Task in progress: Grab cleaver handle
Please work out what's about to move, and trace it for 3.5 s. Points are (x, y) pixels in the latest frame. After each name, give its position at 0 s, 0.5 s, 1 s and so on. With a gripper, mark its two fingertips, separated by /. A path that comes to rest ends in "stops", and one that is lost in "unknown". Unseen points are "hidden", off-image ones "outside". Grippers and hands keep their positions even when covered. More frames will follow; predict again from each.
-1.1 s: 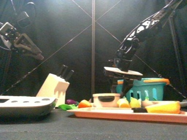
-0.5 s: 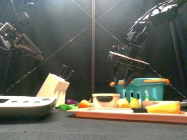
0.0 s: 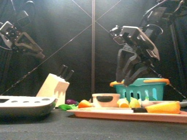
toy cleaver with black handle: (119, 110) (119, 110) (119, 110) (119, 110) hidden hidden (116, 105) (113, 98)
salmon pink tray: (130, 115) (130, 115) (130, 115) (130, 115) (129, 110) (129, 110) (130, 115) (130, 115)
yellow-orange toy fruit wedge: (164, 108) (164, 108) (164, 108) (164, 108) (162, 103) (162, 103) (164, 108) (164, 108)
right gripper: (119, 83)/(126, 86) (127, 90)/(133, 91) (136, 97)/(140, 97) (140, 106)/(143, 104) (141, 109)/(144, 108) (142, 111)/(145, 109) (138, 107)/(140, 106) (131, 99)/(134, 98)

